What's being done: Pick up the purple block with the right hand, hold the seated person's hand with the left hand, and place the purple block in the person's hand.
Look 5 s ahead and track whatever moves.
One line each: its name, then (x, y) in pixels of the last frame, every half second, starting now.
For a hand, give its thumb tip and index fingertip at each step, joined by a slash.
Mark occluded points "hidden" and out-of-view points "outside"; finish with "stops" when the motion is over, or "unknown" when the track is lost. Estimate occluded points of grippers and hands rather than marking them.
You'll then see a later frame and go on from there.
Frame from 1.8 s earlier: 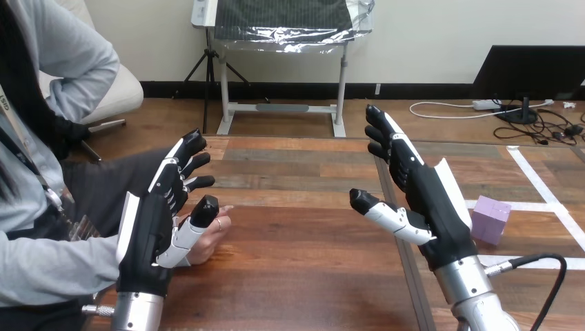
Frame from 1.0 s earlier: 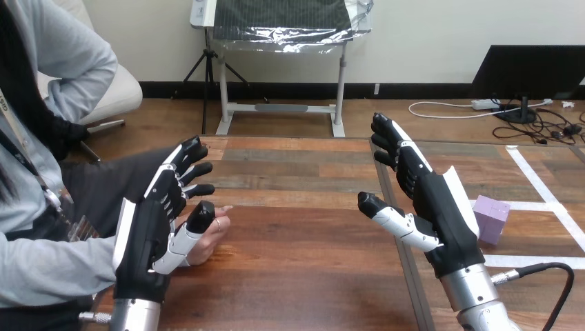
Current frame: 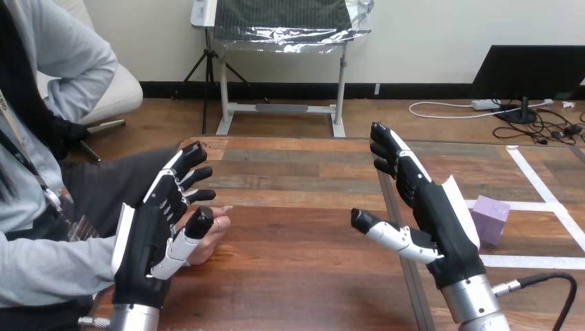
right robot hand: (354, 214)/(374, 124) (348, 221)/(376, 122) (352, 219)/(378, 115) (367, 207)/(396, 107) (382, 195)/(413, 99) (401, 174)/(436, 82) (422, 149)/(459, 66) (435, 138)/(473, 65) (445, 134)/(483, 71) (443, 146)/(482, 91) (445, 164)/(483, 116)

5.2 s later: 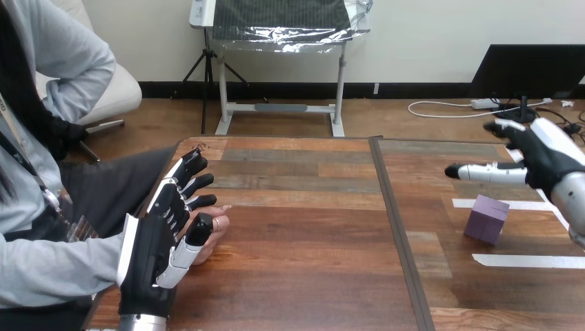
left robot hand: (206, 217)/(199, 150) (206, 219)/(199, 151) (206, 221)/(200, 153) (208, 224)/(204, 155) (209, 225)/(207, 155) (209, 226)/(207, 156) (206, 229)/(205, 157) (204, 231)/(203, 158) (202, 231)/(202, 159) stops
right robot hand: (446, 171)/(484, 125) (452, 185)/(493, 145) (454, 193)/(497, 154) (453, 196)/(495, 158) (452, 201)/(494, 162) (449, 213)/(490, 174) (447, 222)/(487, 185) (443, 225)/(484, 189) stops

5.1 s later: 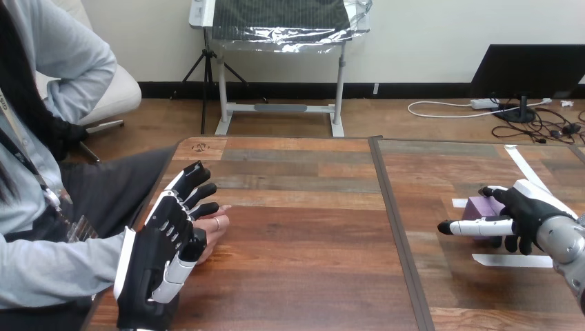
right robot hand: (439, 227)/(480, 190) (438, 225)/(477, 189) (436, 224)/(475, 188) (434, 213)/(470, 181) (445, 199)/(474, 169) (465, 182)/(489, 159) (476, 162)/(495, 137) (471, 151)/(490, 114) (457, 156)/(479, 105) (443, 162)/(468, 96) (435, 176)/(461, 108)

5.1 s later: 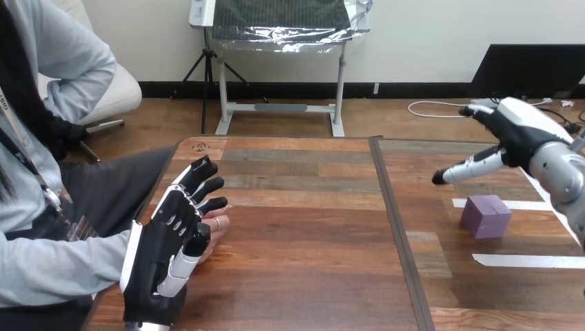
purple block: (485, 217) (485, 217) (485, 217) (485, 217) (485, 218) (484, 220) (484, 226) (475, 239) stops
left robot hand: (203, 226)/(207, 157) (198, 225)/(203, 157) (194, 226)/(198, 156) (193, 229)/(196, 158) (192, 232)/(194, 159) (191, 235)/(193, 160) stops
right robot hand: (433, 179)/(460, 112) (434, 187)/(465, 125) (437, 202)/(468, 140) (435, 214)/(467, 155) (432, 226)/(465, 171) (430, 235)/(464, 182) (430, 228)/(465, 176) (428, 245)/(459, 200) (433, 251)/(455, 212) (440, 257)/(455, 219) (439, 255)/(455, 218)

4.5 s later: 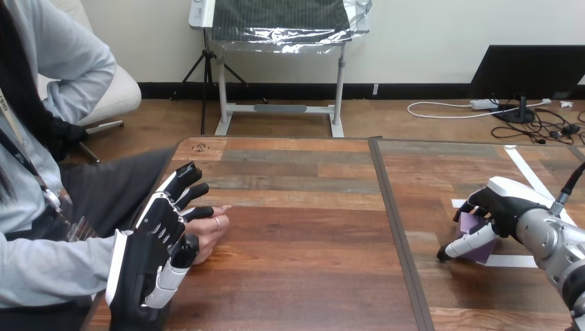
purple block: (475, 239) (475, 239) (475, 239) (475, 239) (474, 240) (471, 240) (466, 240) (458, 239) (449, 240) (442, 240) (435, 241)
left robot hand: (191, 237)/(193, 164) (192, 237)/(193, 164) (192, 238)/(194, 164) (192, 238)/(194, 164) (192, 238)/(195, 164) (192, 237)/(195, 164) (191, 236)/(194, 163) (188, 232)/(189, 161) (186, 226)/(182, 159) (184, 224)/(175, 157) (182, 221)/(167, 156)
right robot hand: (440, 257)/(455, 219) (439, 255)/(455, 218) (442, 256)/(454, 219) (449, 263)/(454, 223) (449, 263)/(455, 225) (443, 261)/(450, 226) (435, 257)/(441, 226) (426, 247)/(433, 219) (416, 236)/(424, 209) (406, 229)/(414, 202) (396, 222)/(403, 194)

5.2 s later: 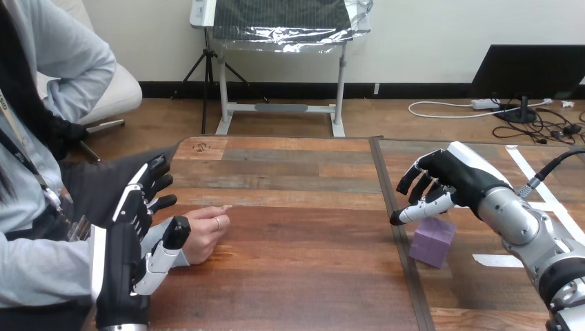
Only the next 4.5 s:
left robot hand: (181, 219)/(165, 155) (187, 220)/(174, 157) (192, 221)/(179, 157) stops
right robot hand: (392, 219)/(399, 191) (396, 220)/(402, 191) (399, 233)/(403, 195) (403, 230)/(411, 189) (406, 227)/(419, 184) (408, 227)/(420, 180) (404, 226)/(415, 179) (409, 225)/(420, 179) (414, 229)/(422, 182) (414, 242)/(421, 193)

